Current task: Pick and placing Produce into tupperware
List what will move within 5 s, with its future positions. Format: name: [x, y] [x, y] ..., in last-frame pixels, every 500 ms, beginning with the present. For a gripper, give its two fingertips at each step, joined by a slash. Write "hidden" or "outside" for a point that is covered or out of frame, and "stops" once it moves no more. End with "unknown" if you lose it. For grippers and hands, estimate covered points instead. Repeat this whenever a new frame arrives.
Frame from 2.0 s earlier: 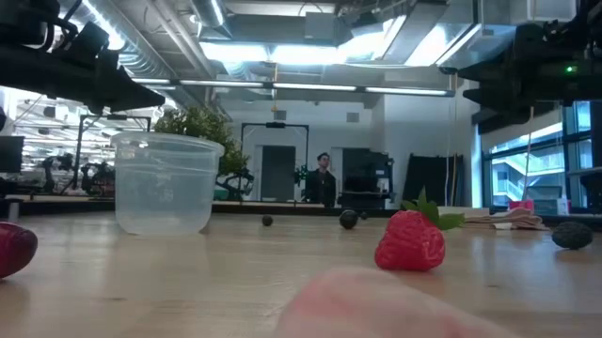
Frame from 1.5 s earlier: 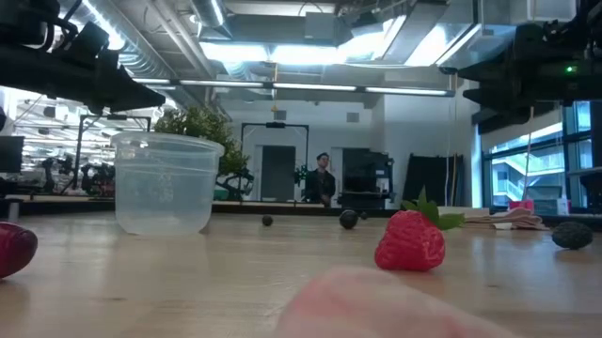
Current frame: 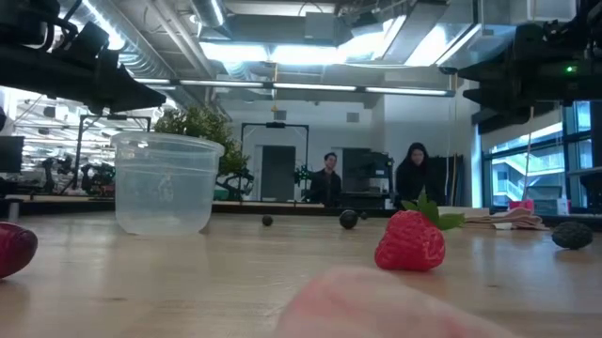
robot's left gripper: [162, 103]/[165, 100] [162, 102]/[165, 100] [163, 102]/[165, 100] [161, 105]/[168, 94] [165, 8]/outside outside [72, 48]/[18, 25] [71, 71]/[15, 53] [71, 73]/outside [47, 106]/outside [26, 158]/outside
robot's right gripper: [456, 75]/[460, 94] [456, 76]/[460, 97] [455, 80]/[461, 100] [455, 84]/[461, 104] [455, 83]/[461, 106] [455, 82]/[461, 106] [455, 83]/[460, 107] [455, 84]/[460, 107] [455, 84]/[460, 107] [455, 85]/[460, 108] [454, 91]/[460, 113]

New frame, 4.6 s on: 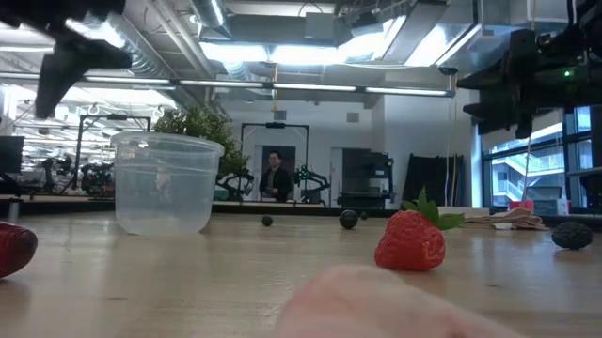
red strawberry: hidden hidden hidden hidden hidden hidden hidden [51, 154] [108, 123] [142, 82] [178, 103]
robot's left gripper: [32, 123]/outside [14, 169]/outside outside outside outside outside outside [62, 170]/[37, 169] [116, 140]/[101, 134] [153, 98]/[141, 88] [185, 122]/[174, 114]

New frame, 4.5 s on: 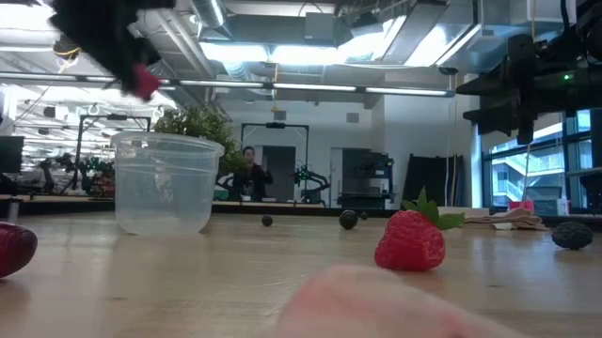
red strawberry: [142, 82] [178, 103] [169, 158] [174, 157] [173, 191] [174, 212] stops
robot's left gripper: [153, 98]/[141, 88] [185, 122]/[174, 114] [174, 176]/[157, 172] [183, 166]/[165, 161] [182, 126]/[159, 120] [146, 15]/outside [6, 39]/outside outside outside outside outside

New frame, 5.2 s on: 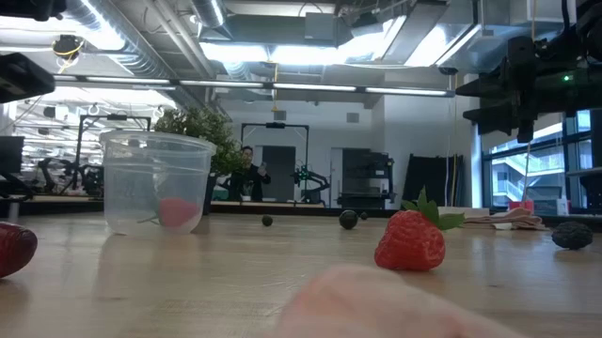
robot's left gripper: outside outside outside outside outside outside outside outside outside [120, 57]/[117, 53] [138, 61]/[135, 57]

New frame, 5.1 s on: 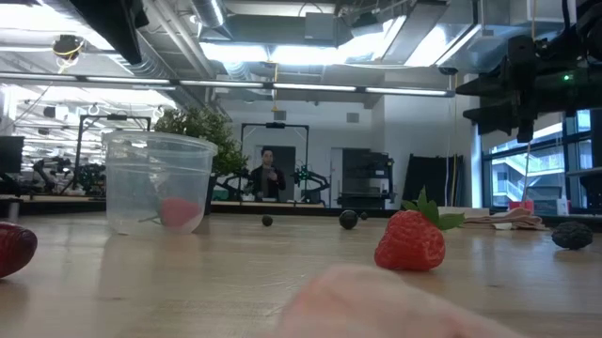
robot's left gripper: [138, 62]/[134, 56] [98, 68]/[73, 29] outside outside outside outside outside outside outside outside outside

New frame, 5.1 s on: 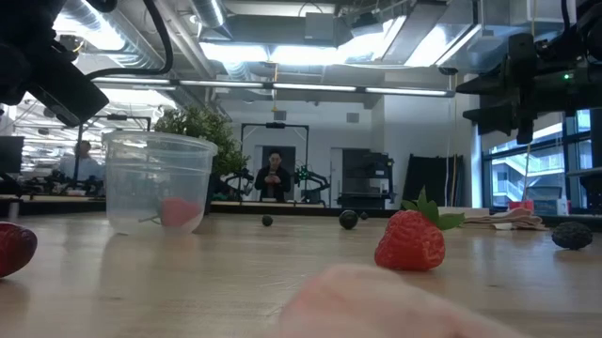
small orange-red fruit with stem: hidden [88, 89] [134, 105] [160, 138] [160, 146] [134, 203] [128, 217] stops
robot's left gripper: outside [18, 106]/[18, 106] [163, 62]/[163, 62] [172, 114]/[172, 114] [172, 117]/[173, 116] [169, 119]/[176, 113] [186, 6]/outside outside outside outside outside

